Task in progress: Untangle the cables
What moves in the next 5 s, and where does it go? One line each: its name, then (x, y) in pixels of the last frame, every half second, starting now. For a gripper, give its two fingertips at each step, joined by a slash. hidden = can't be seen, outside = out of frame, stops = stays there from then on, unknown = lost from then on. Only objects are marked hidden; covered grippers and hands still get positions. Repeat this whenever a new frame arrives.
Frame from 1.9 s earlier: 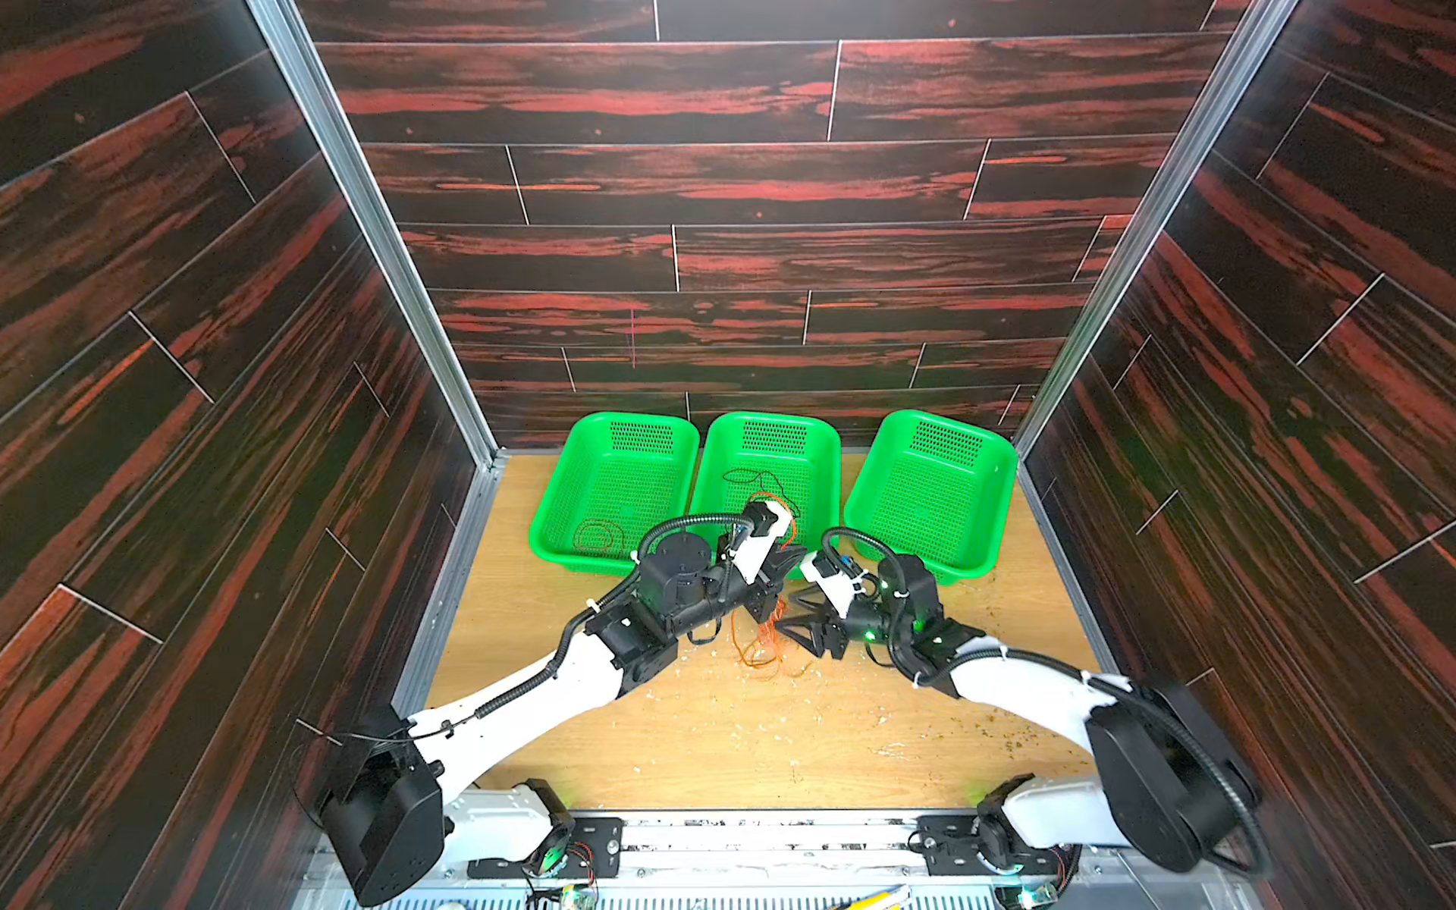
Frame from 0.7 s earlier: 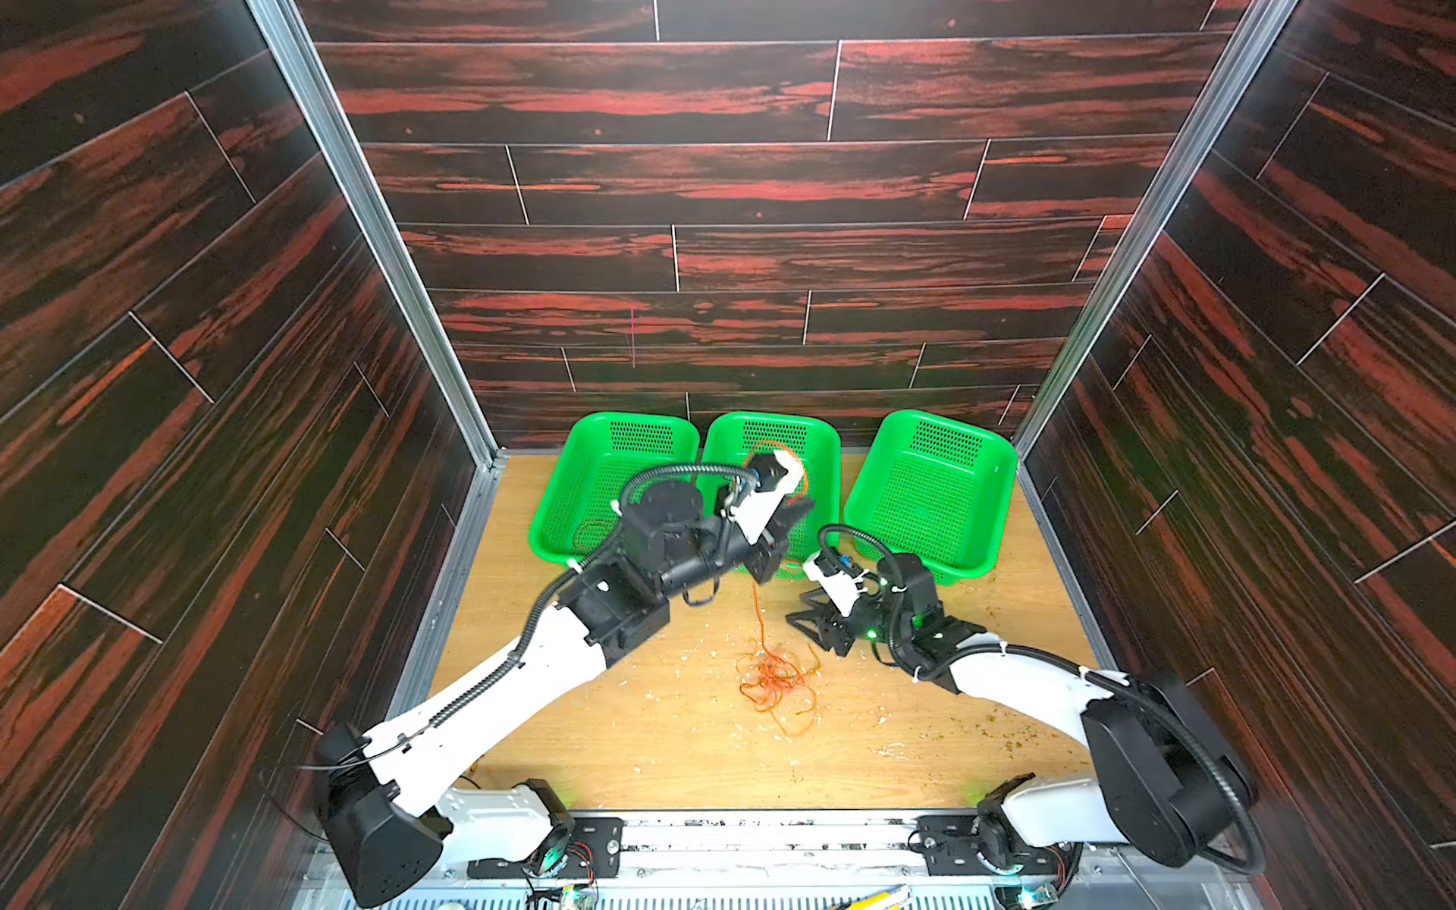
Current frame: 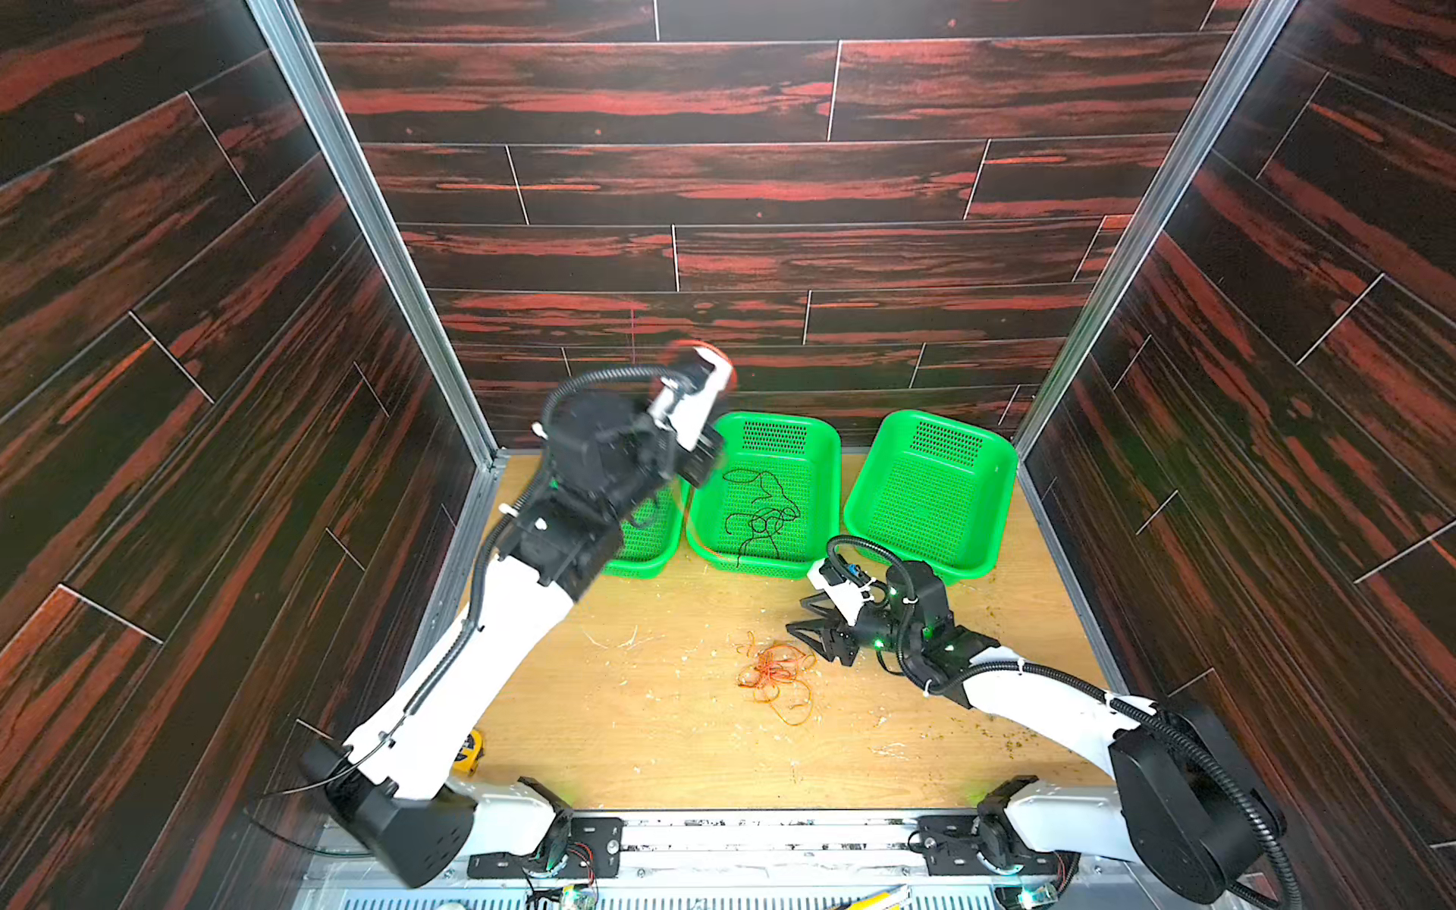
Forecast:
red cable: (692, 425) (607, 444) (630, 496) stops
red cable: (776, 669) (776, 669) (776, 669) (776, 669) (776, 669) (776, 669) (776, 669) (776, 669) (777, 675) (781, 655) (786, 621)
orange cable: (785, 685) (785, 685) (785, 685) (785, 685) (785, 685) (785, 685) (785, 685) (785, 685) (792, 685) (795, 664) (792, 632)
orange cable: (773, 673) (773, 673) (773, 673) (773, 673) (773, 673) (773, 673) (773, 673) (773, 673) (780, 681) (785, 664) (788, 634)
robot's left gripper: (724, 397)/(725, 398) (627, 389)/(628, 389) (622, 464)/(652, 471) (604, 446)/(659, 461) (723, 584)/(763, 633) (779, 632)/(801, 676) (792, 635)/(804, 657) (789, 633)/(803, 660) (794, 645)/(795, 647) (792, 585)/(793, 586) (799, 576)/(801, 577)
robot's right gripper: (787, 627)/(800, 605) (798, 612)/(815, 592) (807, 569)/(828, 552) (821, 576)/(844, 562) (882, 564)/(897, 563) (884, 580)/(900, 583) (888, 582)/(902, 583) (890, 582)/(904, 583) (888, 580)/(899, 580) (826, 625)/(840, 606) (785, 604)/(790, 594)

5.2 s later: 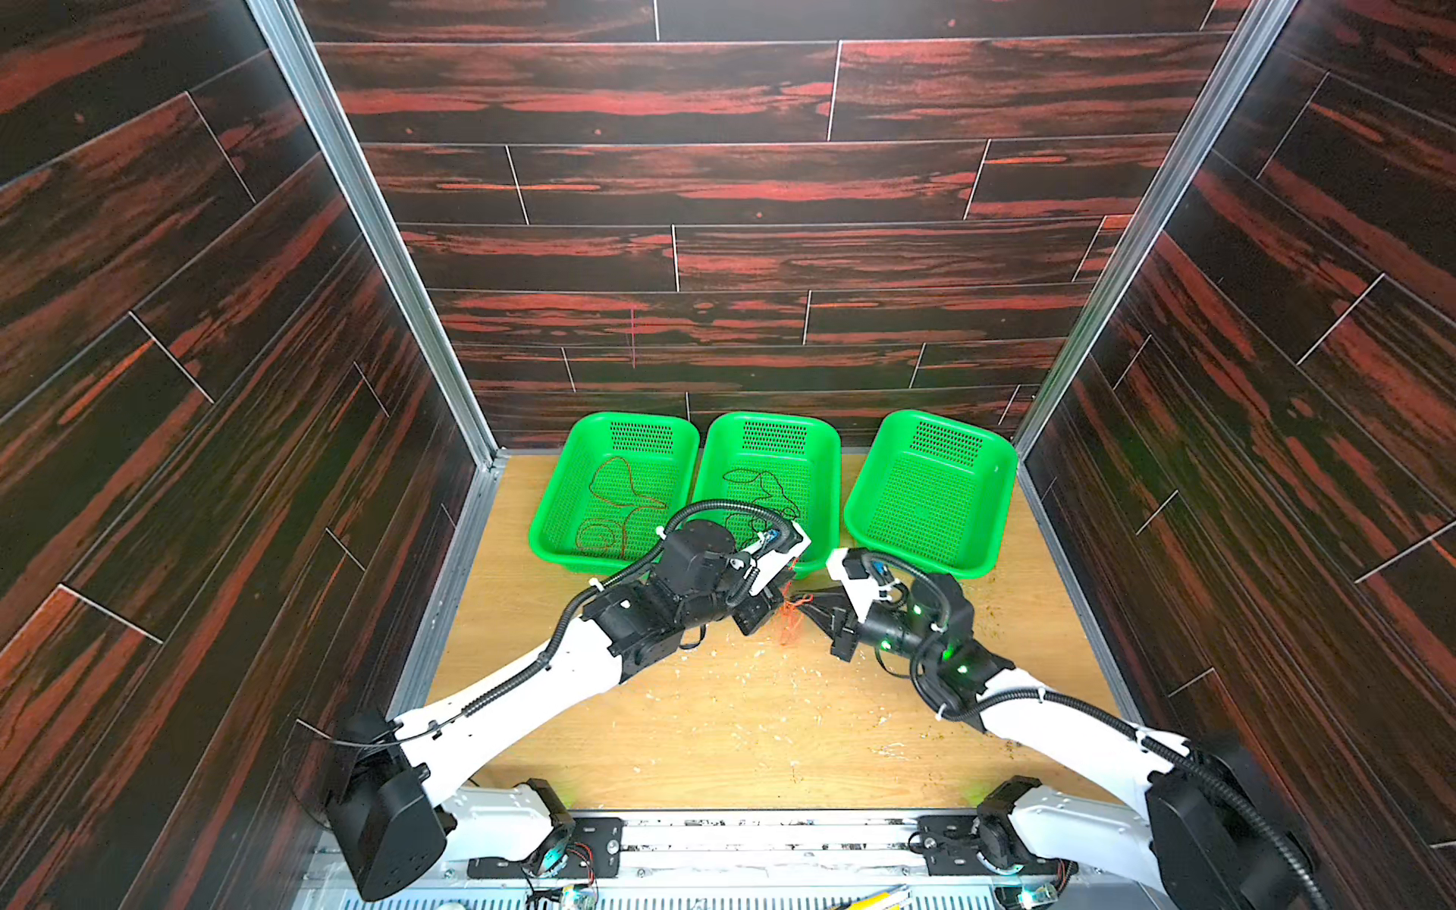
red cable: (787, 610) (778, 593) (772, 578) (775, 555) (781, 559) (778, 564) (764, 564) (749, 563) (744, 560) (749, 554) (752, 544)
orange cable: (792, 621) (786, 604) (785, 590) (794, 572) (801, 578) (798, 585) (793, 592) (799, 598) (790, 606) stops
orange cable: (789, 623) (782, 606) (780, 592) (792, 575) (799, 580) (798, 588) (793, 598) (800, 610) (792, 620) stops
robot's left gripper: (791, 573)/(792, 575) (758, 558)/(760, 559) (737, 555)/(738, 557) (735, 527)/(737, 528) (750, 533)/(752, 535) (743, 525)/(745, 527) (716, 513)/(718, 515) (684, 510)/(685, 511) (680, 502)/(682, 503) (697, 509)/(698, 511) (705, 508)/(707, 510)
robot's right gripper: (793, 598)/(793, 597) (810, 584)/(811, 583) (797, 576)/(798, 575) (816, 611)/(831, 600) (790, 610)/(804, 590) (796, 606)/(797, 605) (798, 609)/(799, 609) (812, 610)/(813, 609) (817, 639)/(829, 634) (808, 629)/(825, 615) (793, 609)/(805, 598)

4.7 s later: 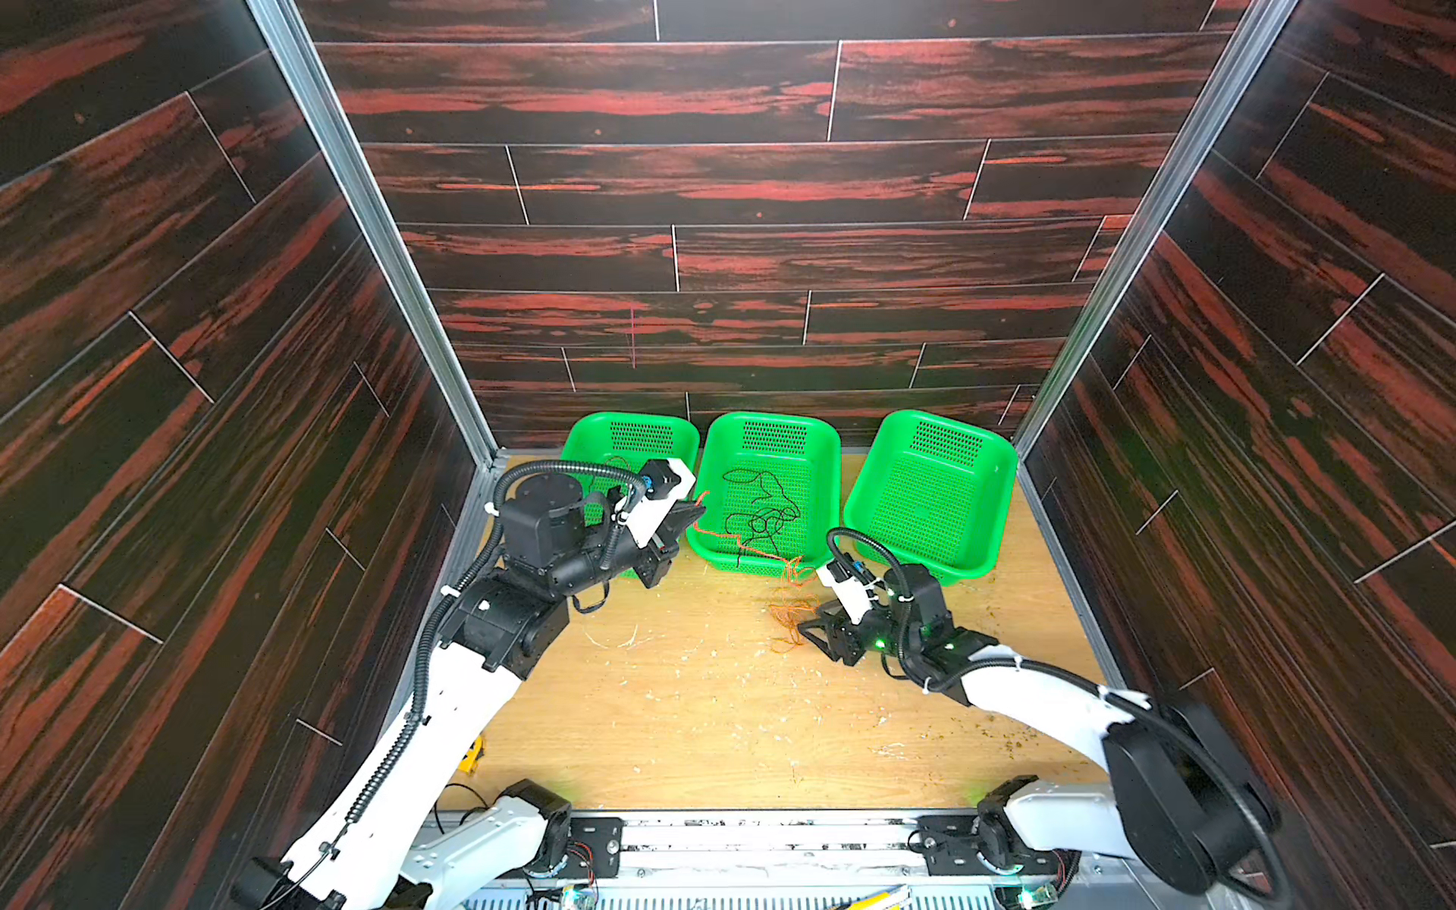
red cable: (751, 551) (753, 539) (730, 505) (691, 465) (652, 435) (632, 469) (634, 494) stops
orange cable: (792, 612) (794, 610) (794, 626) (802, 643) (801, 660) (782, 664) (783, 666) (794, 667) (801, 664) (798, 639) (785, 580)
orange cable: (789, 628) (789, 632) (792, 642) (798, 652) (796, 661) (775, 664) (772, 664) (775, 663) (776, 661) (776, 660) (780, 646)
robot's left gripper: (702, 508)/(704, 510) (702, 504)/(703, 505) (659, 462)/(661, 464) (616, 425)/(618, 427) (596, 415)/(598, 416) (574, 448)/(575, 448) (562, 474)/(613, 473) (592, 496)/(640, 506) (674, 540)/(711, 564) (683, 545)/(720, 572) (725, 551)/(759, 587)
robot's right gripper: (798, 627)/(815, 611) (792, 602)/(792, 601) (813, 628)/(814, 628) (839, 642)/(840, 642) (816, 677)/(816, 677) (796, 676)/(797, 675) (783, 655)/(797, 639) (792, 640)/(808, 626) (801, 632)/(820, 623) (801, 611)/(802, 611) (804, 548)/(804, 547)

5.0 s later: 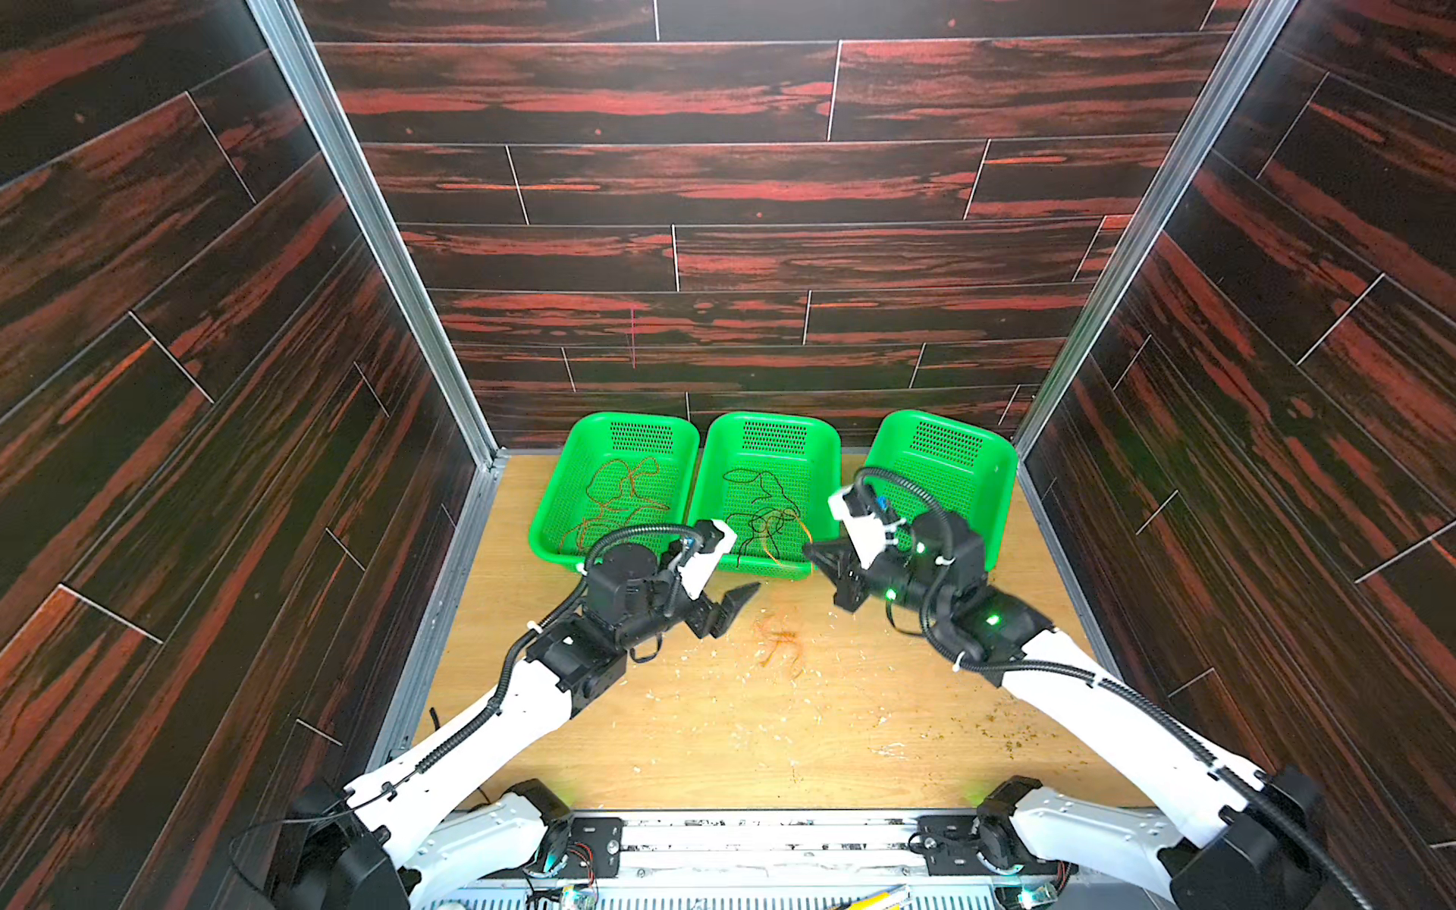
orange cable: (785, 580) (789, 546) (783, 548) (782, 550) (819, 534) (868, 510) (925, 496) (949, 507) (925, 523) (902, 524) (920, 476)
orange cable: (780, 646) (794, 637) (789, 648) (787, 656) (780, 649) (747, 603) (672, 591) (639, 603) (629, 612) (636, 619) (663, 629)
robot's left gripper: (725, 551)/(759, 587) (768, 568)/(798, 611) (752, 570)/(781, 620) (759, 588)/(778, 633) (777, 604)/(777, 605) (700, 581)/(701, 582) (623, 573)/(624, 574) (603, 578)/(604, 578) (585, 570)/(587, 571) (617, 560)/(618, 561) (661, 572)/(662, 573)
robot's right gripper: (804, 548)/(804, 547) (803, 526)/(803, 525) (804, 522)/(805, 522) (801, 536)/(801, 535) (831, 509)/(831, 509) (933, 469)/(934, 469) (987, 465)/(988, 465) (1022, 470)/(1023, 470) (1000, 485)/(1001, 485) (917, 548)/(917, 548) (941, 444)/(942, 444)

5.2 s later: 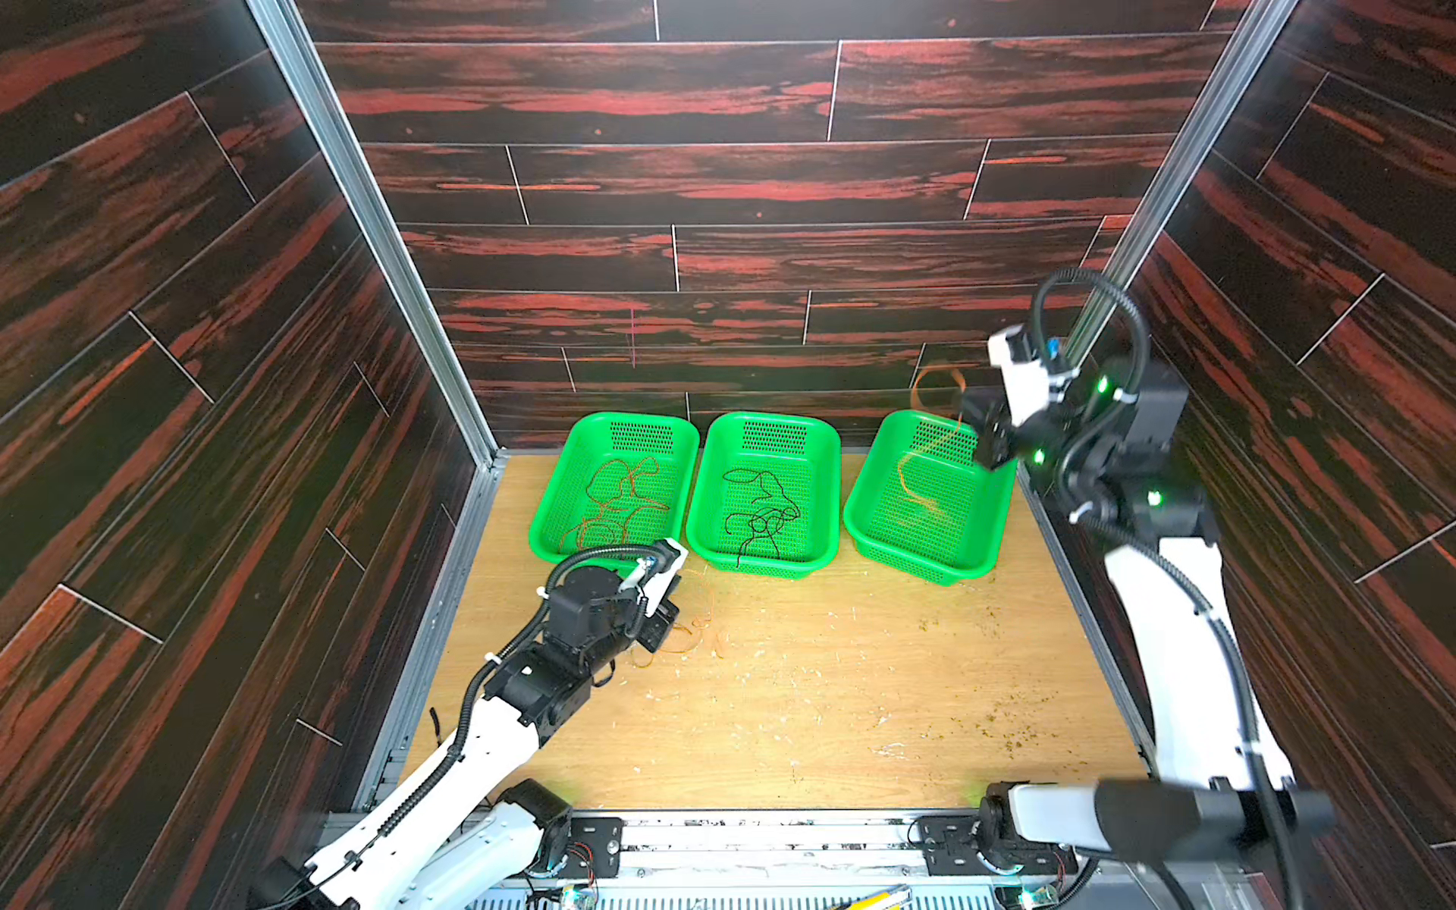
orange cable: (931, 444) (947, 452) (942, 489) (937, 510) (941, 508) (942, 507) (942, 507) hidden hidden hidden hidden
orange cable: (678, 632) (688, 636) (696, 638) (710, 642) (729, 645) (738, 637) (755, 604) (800, 527) (798, 526) (792, 519) (792, 512)
robot's left gripper: (676, 578)/(677, 579) (688, 584)/(689, 585) (696, 581)/(697, 582) (710, 581)/(711, 582) (733, 583)/(734, 585) (743, 578)/(744, 580) (749, 572)/(750, 573) (721, 579)/(752, 615) (708, 615)/(744, 649) (701, 616)/(742, 648) (723, 619)/(761, 651)
robot's right gripper: (958, 395)/(959, 395) (989, 373)/(990, 373) (946, 464)/(972, 460) (872, 501)/(893, 485) (771, 618)/(775, 590) (759, 595)/(759, 594) (791, 549)/(791, 548) (803, 499)/(803, 498) (801, 498)/(802, 497) (793, 484)/(793, 484) (797, 475)/(798, 474)

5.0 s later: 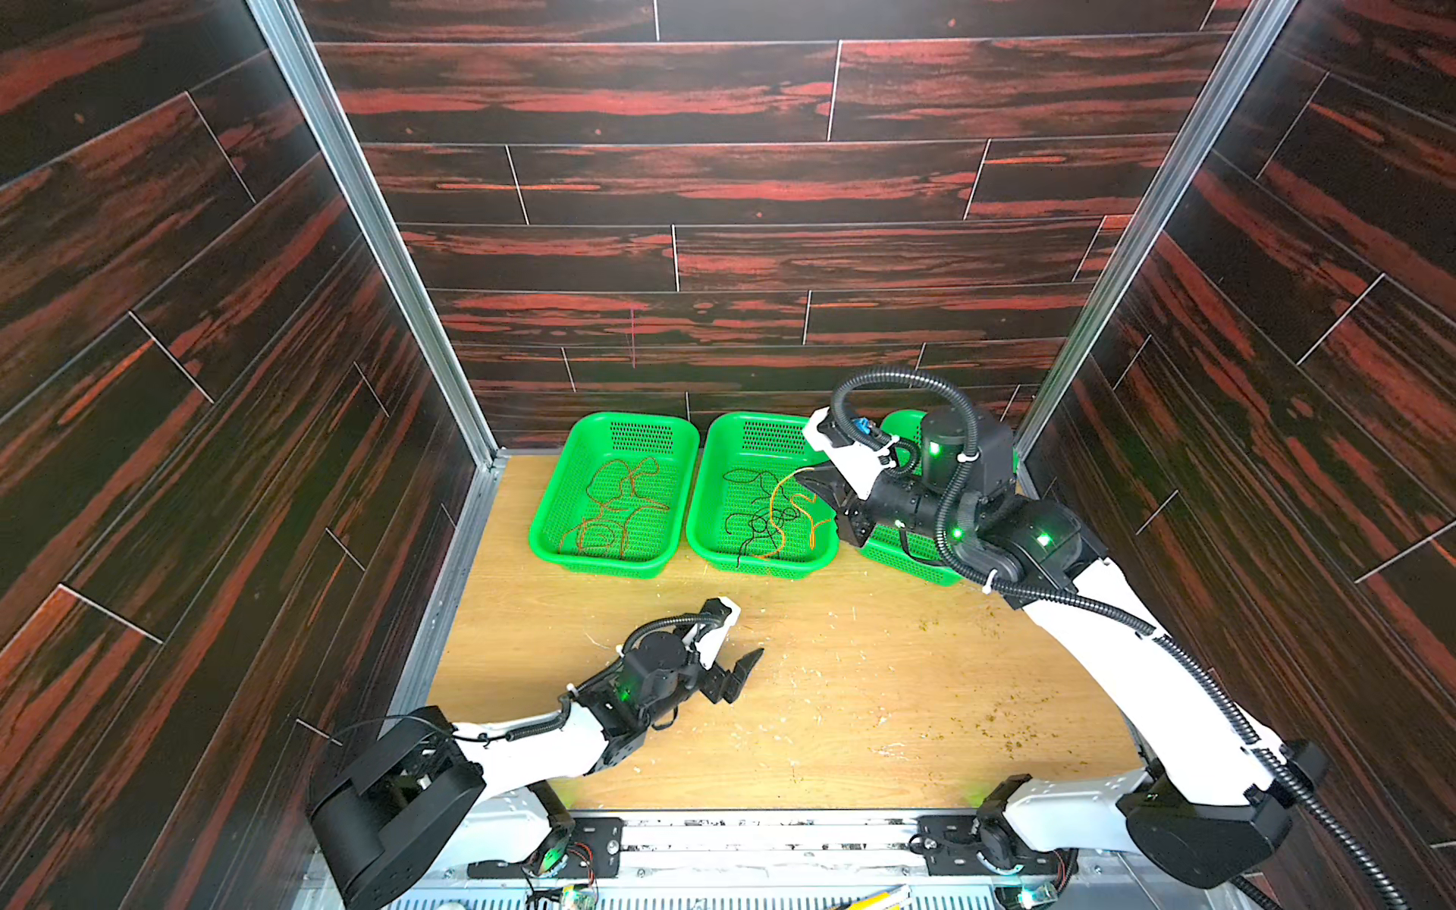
orange cable: (792, 512) (787, 503) (783, 501) (785, 500) (783, 506) (783, 513) (794, 501) (785, 553) (787, 581) stops
robot's left gripper: (723, 619)/(761, 651) (734, 612)/(771, 643) (752, 598)/(790, 629) (759, 598)/(795, 636) (735, 557)/(780, 597) (751, 541)/(779, 566) (788, 546)/(789, 547) (792, 542)/(793, 543) (783, 525)/(784, 526) (792, 515)/(793, 516) (795, 511)/(796, 512)
robot's right gripper: (797, 475)/(798, 474) (792, 459)/(793, 459) (791, 453)/(791, 452) (792, 455)/(792, 454) (788, 468)/(789, 467) (783, 481)/(783, 480) (807, 474)/(810, 471) (813, 529)/(830, 517) (832, 569)/(848, 557) (818, 607)/(828, 604) (800, 623)/(805, 623)

